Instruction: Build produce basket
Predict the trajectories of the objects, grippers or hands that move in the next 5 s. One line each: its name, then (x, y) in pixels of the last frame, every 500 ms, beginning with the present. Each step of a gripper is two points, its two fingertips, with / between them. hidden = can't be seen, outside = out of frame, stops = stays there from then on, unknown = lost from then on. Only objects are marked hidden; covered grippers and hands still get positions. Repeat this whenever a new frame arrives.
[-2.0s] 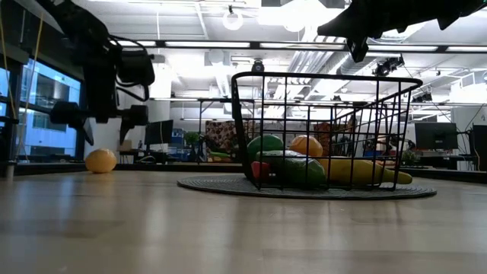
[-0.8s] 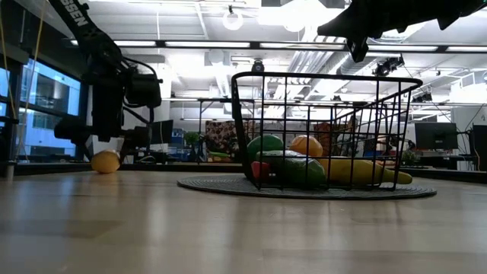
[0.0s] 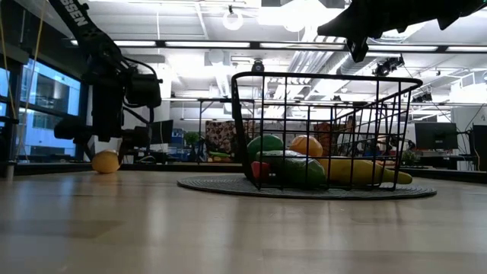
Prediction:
yellow mango: (105, 162) (142, 122) (178, 6) hidden hidden hidden hidden hidden hidden (303, 84) (301, 77)
robot's left gripper: (96, 162)/(119, 164) (134, 123)/(153, 118) (181, 16)/outside outside outside outside outside (270, 17)/(274, 4) (290, 80)/(309, 62) (287, 105)/(310, 88) (295, 85)/(310, 70)
robot's right gripper: (319, 31)/(319, 31) (319, 31)/(319, 31) (317, 24)/(317, 24) (315, 3)/(315, 3) outside outside outside outside outside outside outside

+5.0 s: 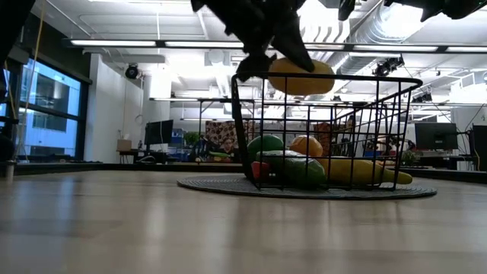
yellow mango: (301, 77) (323, 84) (330, 106) (333, 124) (338, 144) (339, 148) stops
robot's left gripper: (295, 85)/(310, 70) (320, 85)/(331, 75) (323, 118)/(334, 111) (322, 118)/(337, 109) (319, 100)/(333, 88) (274, 51)/(286, 36) (229, 9)/outside (196, 18)/outside (196, 15)/outside (195, 4)/(194, 3) outside
robot's right gripper: outside outside outside outside outside outside outside outside outside stops

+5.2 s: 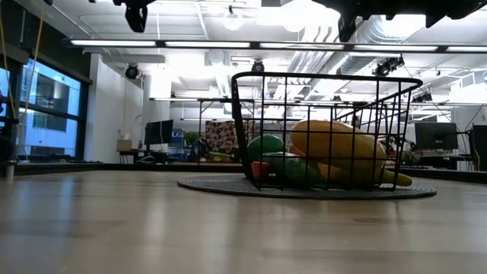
robot's left gripper: outside outside outside outside (173, 15)/(173, 15) stops
robot's right gripper: outside (311, 1)/(309, 17) outside/(309, 32) outside/(320, 17) (455, 19)/(485, 47) outside outside outside outside outside outside

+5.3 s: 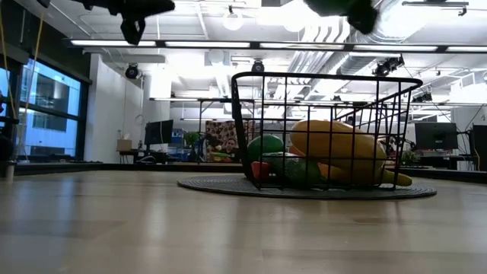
dark green avocado: (327, 1) (312, 12) (318, 18) (319, 18) (319, 18) (311, 34) (299, 86) (293, 122) (292, 125) (304, 133) (313, 139)
robot's left gripper: (175, 7)/(175, 7) outside outside outside stops
robot's right gripper: outside/(321, 11) (299, 3)/(303, 24) (311, 9)/(312, 33) (313, 6)/(310, 27) (313, 6)/(310, 27) (305, 7)/(305, 30) (288, 81)/(298, 98) (283, 121)/(295, 134) (280, 120)/(294, 134) (277, 116)/(295, 135) (297, 72)/(307, 94)

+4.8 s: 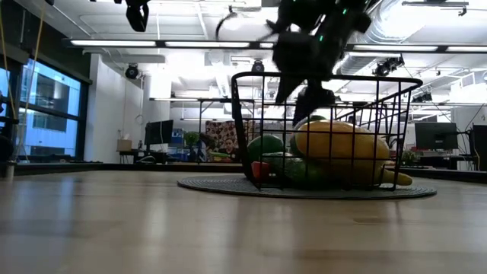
robot's left gripper: outside outside outside outside outside outside outside outside (180, 4)/outside (180, 7)/outside (56, 71)/(55, 38)
robot's right gripper: (280, 104)/(295, 124) (321, 57)/(328, 87) outside/(321, 13) outside/(321, 21) (325, 3)/(321, 21) (325, 7)/(323, 13) (325, 8)/(325, 8) (325, 8)/(325, 8) (325, 8)/(325, 8) (325, 8)/(325, 8) (325, 16)/(325, 16)

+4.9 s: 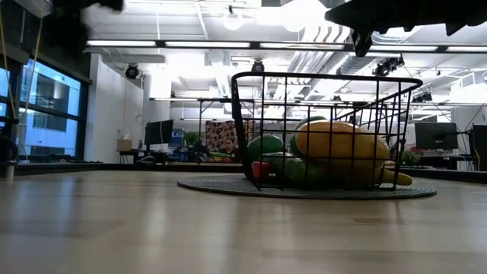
bunch of dark grapes: hidden hidden hidden hidden hidden hidden hidden (33, 98) (124, 49) (178, 9) (232, 15)
robot's left gripper: (83, 61)/(83, 25) outside outside outside outside outside outside (86, 77)/(86, 77) outside outside outside
robot's right gripper: (325, 16)/(325, 16) (326, 23)/(326, 23) (327, 26)/(327, 26) (326, 27)/(326, 27) (326, 28)/(326, 28) (326, 28)/(326, 28) (326, 28)/(326, 28) (327, 32)/(327, 32) (326, 32)/(326, 32) (324, 6)/(324, 6) outside

